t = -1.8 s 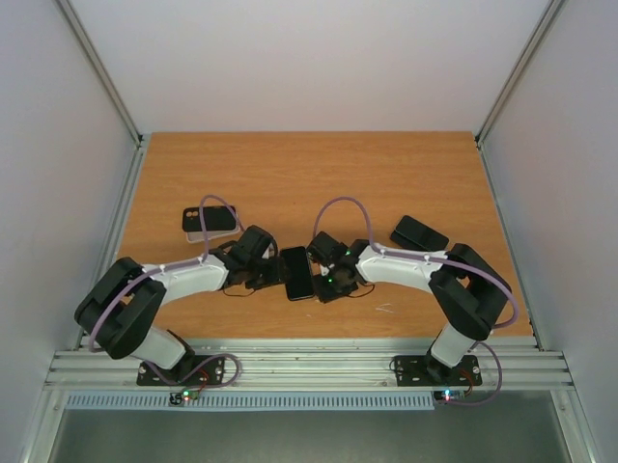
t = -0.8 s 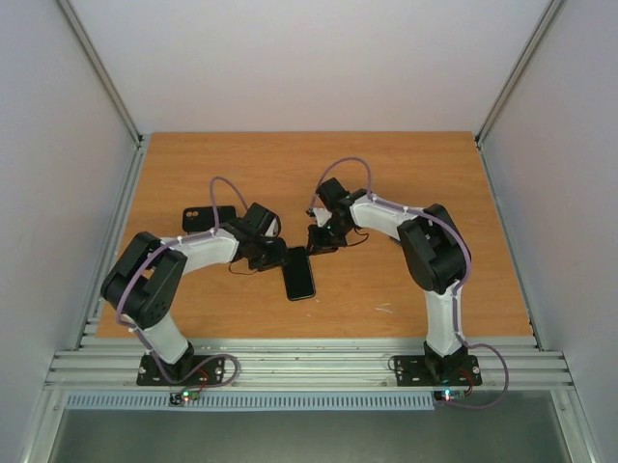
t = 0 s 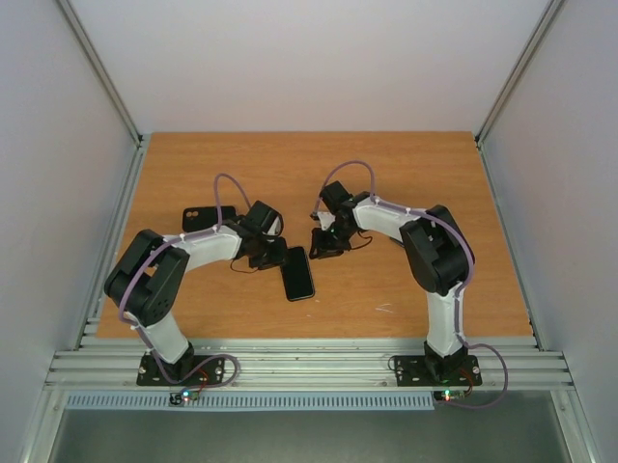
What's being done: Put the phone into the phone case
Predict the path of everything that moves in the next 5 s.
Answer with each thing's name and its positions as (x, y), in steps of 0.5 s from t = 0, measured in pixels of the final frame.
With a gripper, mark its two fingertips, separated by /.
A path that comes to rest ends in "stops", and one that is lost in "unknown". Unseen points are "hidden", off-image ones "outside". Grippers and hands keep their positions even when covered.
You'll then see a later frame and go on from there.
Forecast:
robot's left gripper: (279, 260)/(291, 258) (279, 260)/(290, 258) (279, 260)/(290, 258) (277, 259)/(291, 257) (277, 258)/(292, 257) (279, 261)/(296, 261) (277, 276)/(294, 278) (263, 287)/(285, 286) (239, 292)/(268, 284) (234, 293)/(262, 283) (239, 294)/(267, 283)
robot's right gripper: (310, 257)/(315, 255) (303, 253)/(308, 250) (302, 252)/(304, 251) (303, 256)/(305, 255) (303, 258)/(306, 256) (306, 272)/(309, 270) (310, 289)/(313, 286) (320, 305)/(327, 298) (301, 308)/(324, 282) (292, 306)/(317, 281) (283, 300)/(309, 277)

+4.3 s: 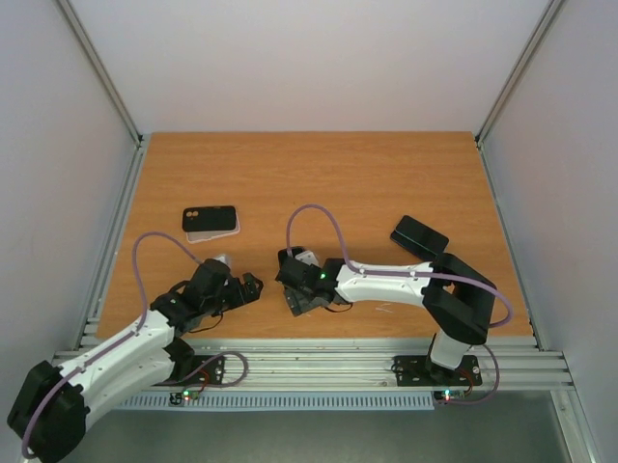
black phone in dark case: (295, 274) (295, 274) (293, 275) (292, 277) (291, 281) (289, 281) (282, 268) (280, 264) (282, 264) (283, 265) (278, 271)
robot's left gripper: (234, 292)/(262, 283) (236, 296)/(264, 285) (243, 293)/(270, 281) (260, 287)/(283, 273) (283, 280)/(297, 268) (288, 280)/(292, 277) (280, 263)/(281, 262) (278, 257)/(280, 258) stops
robot's right gripper: (298, 306)/(322, 280) (284, 301)/(309, 277) (284, 296)/(309, 275) (290, 301)/(311, 284) (284, 306)/(305, 290) (282, 305)/(302, 289) (285, 297)/(306, 275) (291, 294)/(298, 274) (290, 299)/(290, 286) (292, 298)/(292, 294) (294, 294)/(296, 287)

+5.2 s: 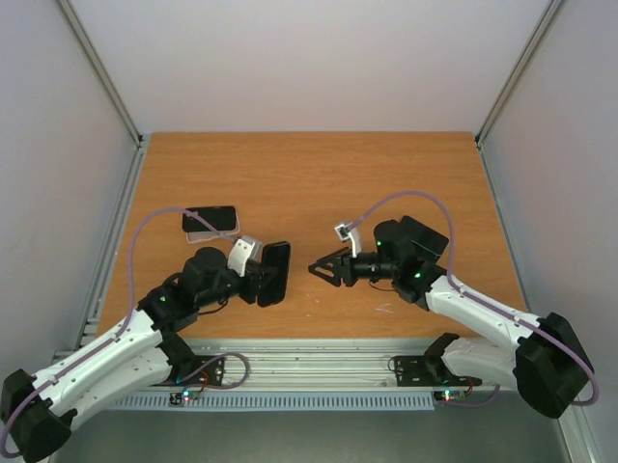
black phone in dark case: (273, 274) (288, 285) (291, 283) (294, 281) (290, 260) (294, 239) (307, 218) (304, 221) stops
robot's left gripper: (274, 265)/(276, 267) (290, 278)/(291, 280) (295, 279)/(296, 281) (296, 273)/(298, 275) (280, 258)/(283, 259) (302, 218)/(304, 218) (307, 211)/(309, 210) (285, 217)/(300, 211) (237, 206)/(265, 198) (190, 242)/(215, 222) (194, 238)/(207, 224)
robot's right gripper: (310, 274)/(315, 261) (310, 271)/(311, 252) (310, 270)/(310, 265) (314, 265)/(315, 260) (328, 254)/(340, 233) (343, 253)/(367, 233) stops

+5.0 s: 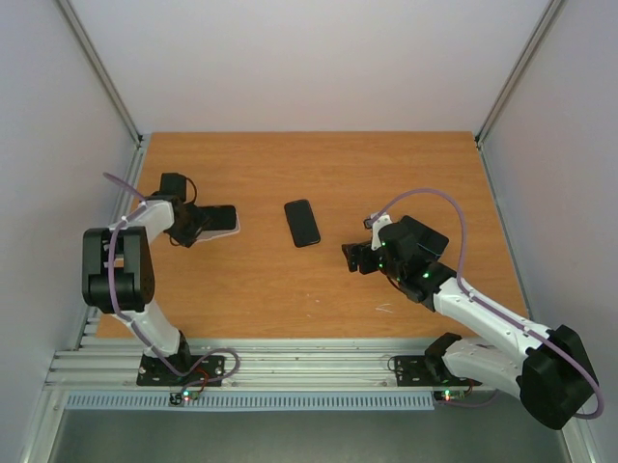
black phone case: (210, 219) (210, 219) (214, 219) (218, 213) (260, 252) (277, 288) stops
robot's left gripper: (195, 237)/(206, 223) (197, 232)/(204, 223) (198, 224)/(198, 224) (197, 215)/(197, 215) (242, 250)/(242, 250) (260, 281)/(260, 281) (260, 281)/(270, 276) (234, 267)/(262, 255) (209, 266)/(243, 259) (208, 268)/(243, 264) (209, 268)/(244, 265)
robot's right gripper: (344, 251)/(370, 233) (343, 253)/(369, 234) (342, 254)/(368, 235) (343, 253)/(368, 234) (344, 253)/(370, 234) (344, 253)/(370, 235) (343, 253)/(369, 234) (345, 251)/(374, 231) (351, 230)/(382, 213) (384, 217)/(417, 209) (428, 210)/(460, 218)

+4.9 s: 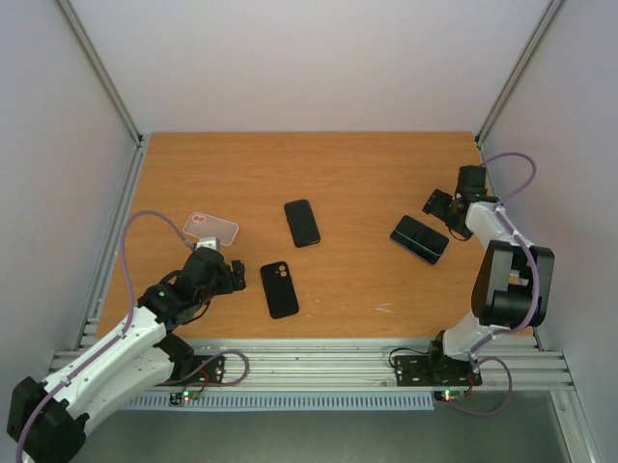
silver-edged black phone: (422, 235) (422, 235) (421, 235) (415, 234) (412, 234) (411, 234) (413, 235) (404, 233) (366, 248) (327, 261) (313, 263)
robot's left gripper: (209, 268)/(244, 265) (210, 268)/(244, 265) (209, 268)/(244, 265) (210, 268)/(245, 265) (210, 269)/(245, 266) (212, 269)/(246, 266) (212, 268)/(247, 265) (221, 269)/(252, 263) (251, 262)/(275, 254) (278, 254)/(298, 248) (293, 260)/(303, 256)
robot's right gripper: (426, 211)/(458, 217) (423, 211)/(452, 220) (416, 221)/(442, 230) (399, 231)/(427, 235) (396, 238)/(425, 236) (399, 238)/(424, 236) (402, 241)/(427, 238) (391, 236)/(415, 232) (351, 254)/(373, 247) (315, 269)/(336, 258) (301, 273)/(322, 261)

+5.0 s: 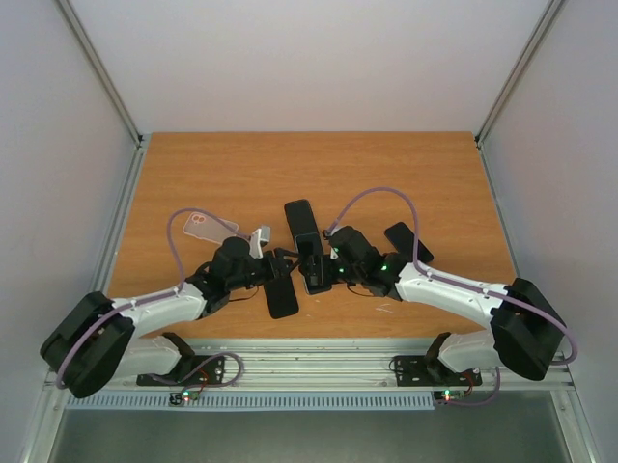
silver-edged black phone: (313, 263) (308, 266) (296, 265) (290, 263) (290, 265) (290, 267) (292, 271) (291, 285) (284, 285) stops
robot's left gripper: (293, 260)/(303, 256) (302, 255)/(302, 255) (288, 254)/(289, 254) (281, 251)/(281, 252) (281, 253)/(281, 253) (275, 254)/(278, 257) (246, 269)/(265, 266) (245, 286)/(267, 280) (252, 289)/(273, 282) (266, 285)/(284, 277) (267, 282)/(285, 274)
robot's right gripper: (301, 273)/(322, 261) (296, 276)/(316, 263) (292, 272)/(315, 250) (298, 274)/(307, 255) (296, 269)/(297, 263) (295, 270)/(296, 267) (296, 272)/(297, 271) (293, 286)/(294, 285) (285, 283)/(286, 283) (280, 286)/(281, 285) (280, 284)/(282, 283)

